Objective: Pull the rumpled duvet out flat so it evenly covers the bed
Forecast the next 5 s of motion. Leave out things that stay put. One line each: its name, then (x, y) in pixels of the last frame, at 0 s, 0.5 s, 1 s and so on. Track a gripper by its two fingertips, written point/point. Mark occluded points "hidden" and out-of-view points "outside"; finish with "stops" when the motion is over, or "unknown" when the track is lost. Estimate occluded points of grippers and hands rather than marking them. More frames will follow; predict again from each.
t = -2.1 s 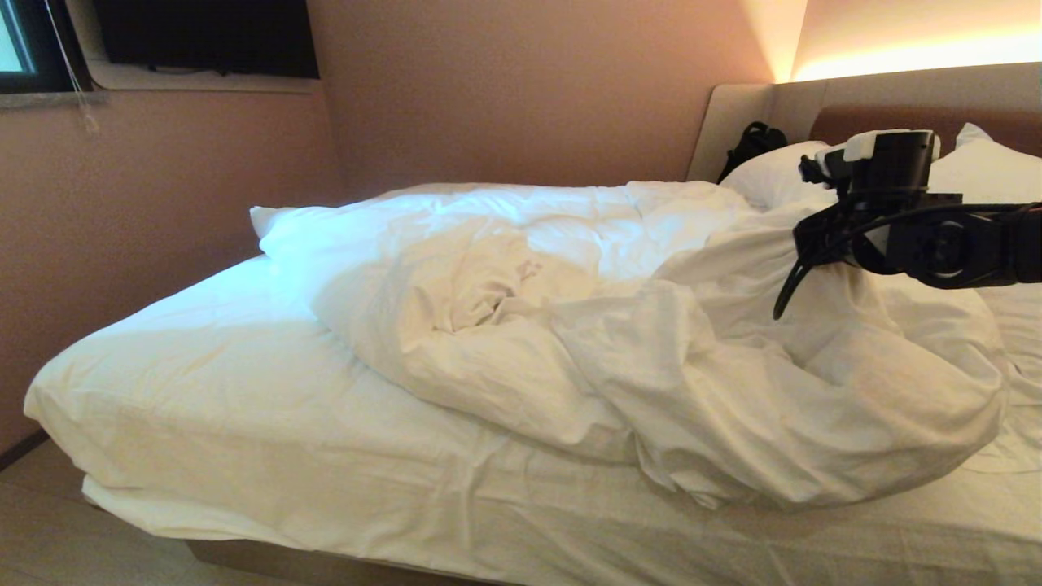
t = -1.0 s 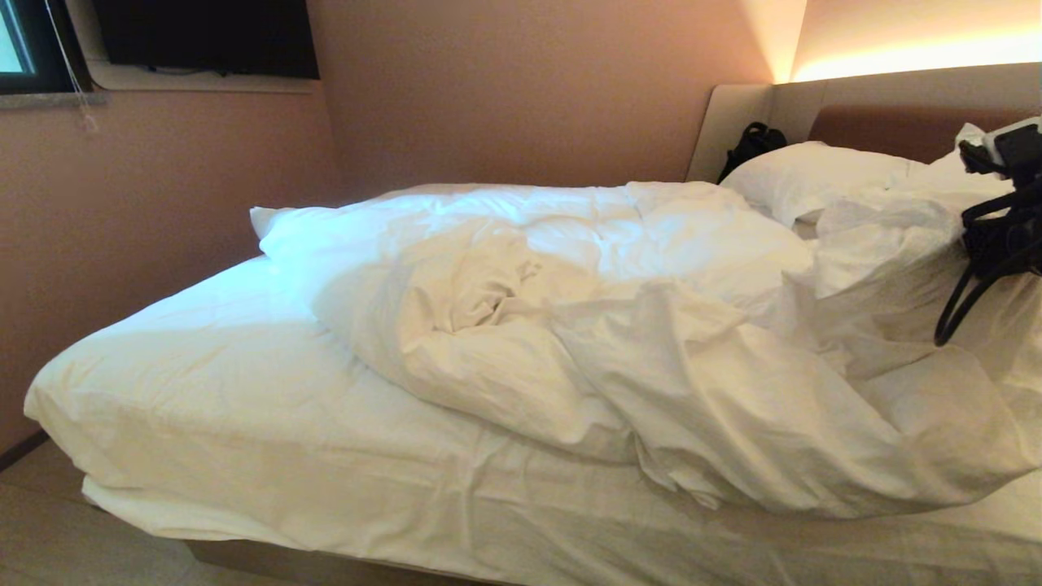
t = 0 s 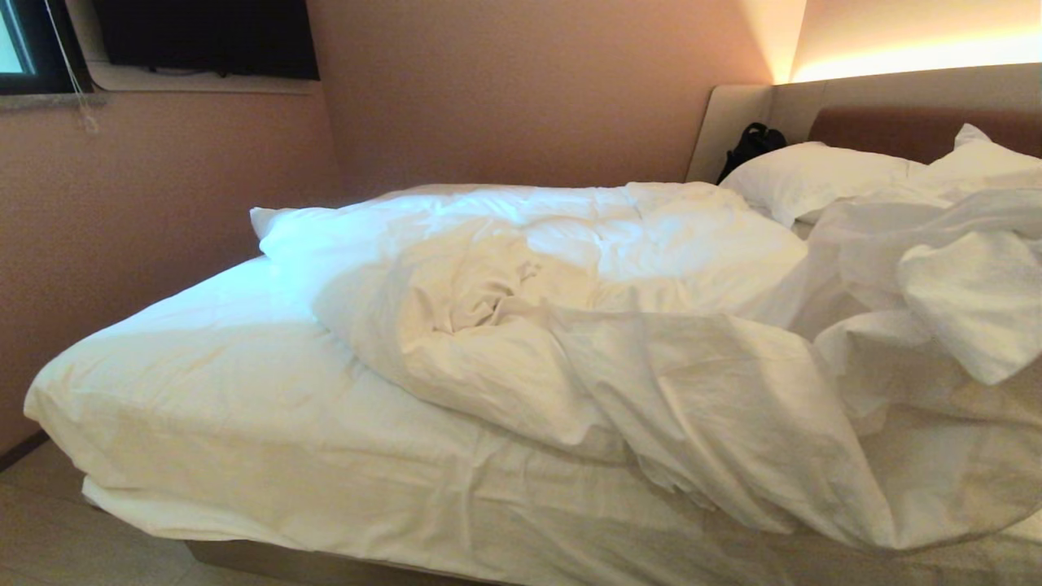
white duvet: (690, 339) (696, 353) (697, 362) (697, 368) (697, 371) (693, 374) (685, 375) stops
robot's right gripper: outside outside outside outside outside outside outside (1037, 309)/outside (895, 361)/(895, 361) (797, 363)/(798, 363) (698, 292)/(699, 292)

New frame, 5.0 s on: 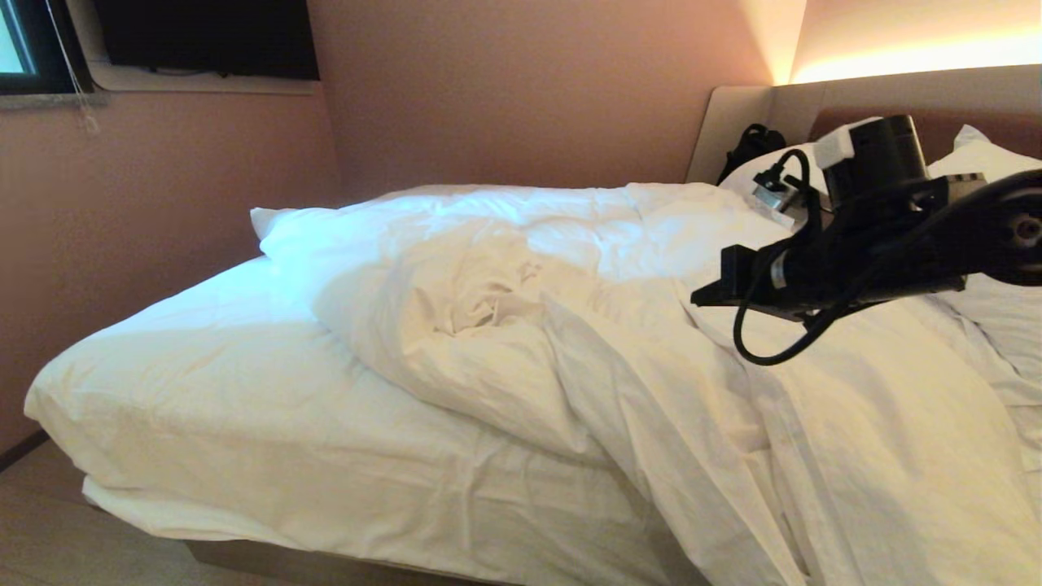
robot's right gripper: (698, 292)/(699, 292) (627, 300)/(627, 300) (589, 318)/(626, 318) (572, 350)/(630, 342) (582, 333)/(650, 326) (583, 351)/(648, 344) (579, 372)/(643, 363) (580, 371)/(643, 363) (604, 360)/(622, 358) (607, 354)/(609, 354) (586, 370)/(588, 369)

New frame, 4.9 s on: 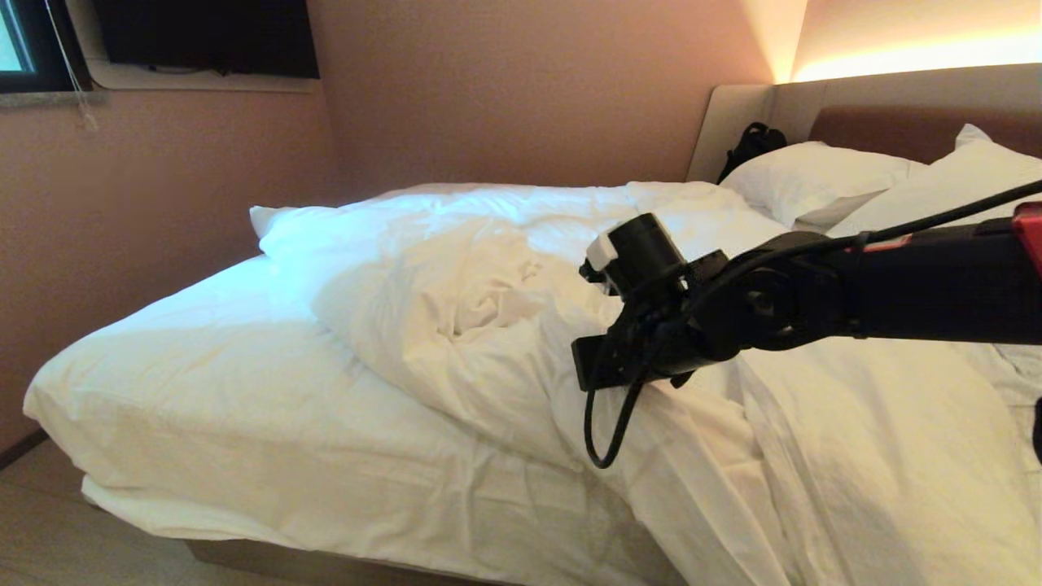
white duvet: (679, 378) (675, 380) (672, 382) (670, 383) (666, 385) stops
robot's right gripper: (589, 367)/(591, 367) (562, 395)/(564, 395) (533, 442)/(535, 441) (525, 459)/(526, 458) (501, 508)/(502, 507) (475, 561)/(477, 560) (472, 575)/(474, 574) (449, 580)/(498, 554) (489, 444)/(554, 432) (538, 347)/(597, 356) (573, 331)/(574, 331)

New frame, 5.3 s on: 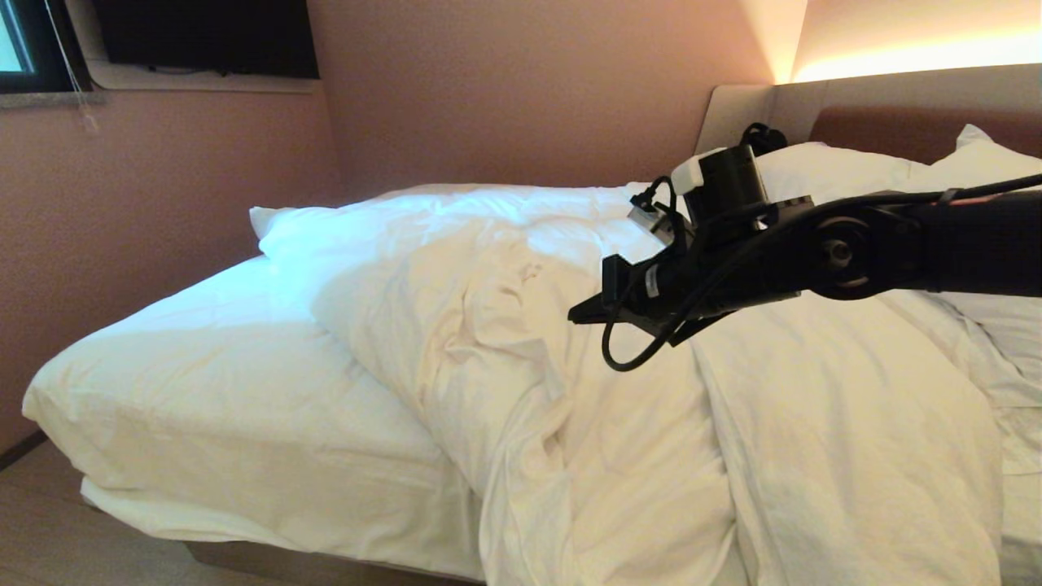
robot's right gripper: (572, 311)/(572, 311) (572, 323)/(572, 323) (565, 320)/(567, 321) (545, 328)/(577, 335) (516, 357)/(561, 360) (486, 384)/(539, 382) (483, 394)/(528, 391) (504, 381)/(506, 380) (474, 383)/(475, 382) (423, 454)/(425, 453) (391, 539)/(393, 538)

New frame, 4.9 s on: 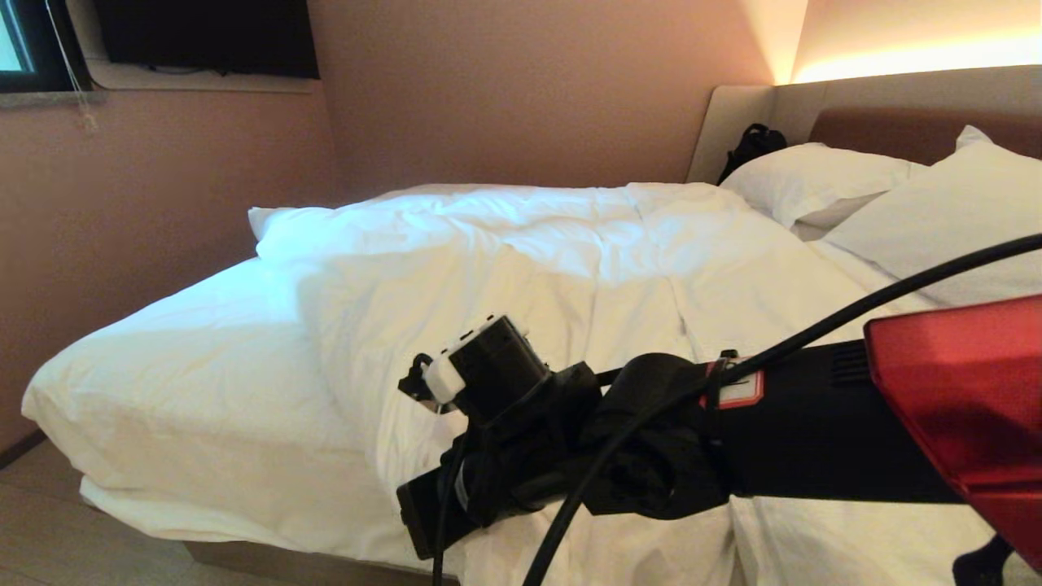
robot's right gripper: (400, 518)/(402, 517) outside/(371, 584) outside outside (457, 428)/(521, 409) (738, 244)/(790, 263) (956, 290)/(957, 291) outside outside outside outside

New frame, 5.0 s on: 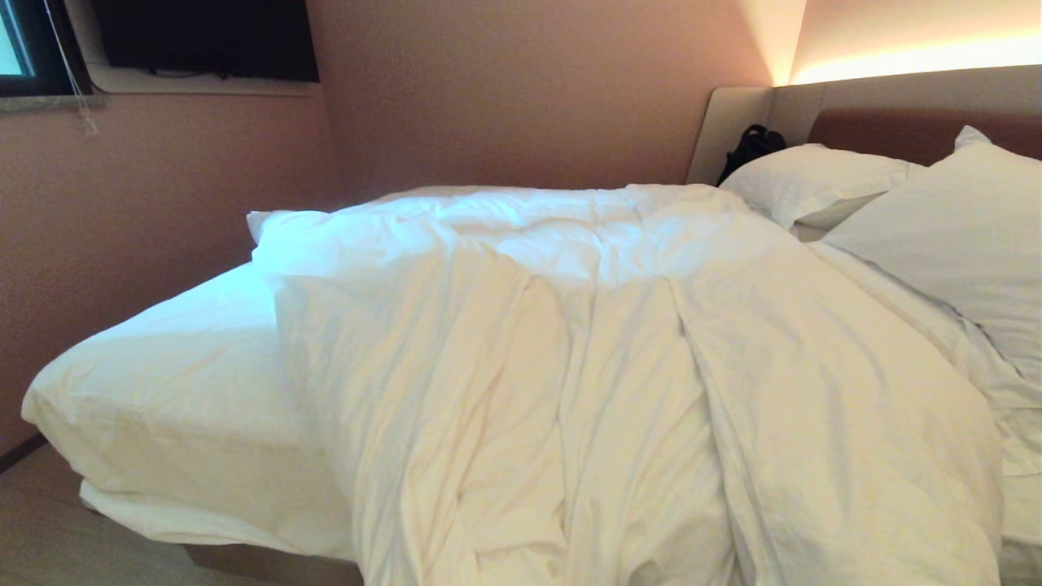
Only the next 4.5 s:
white duvet: (630, 394) (630, 394) (630, 394) (630, 394) (630, 394) (627, 383) (622, 370) stops

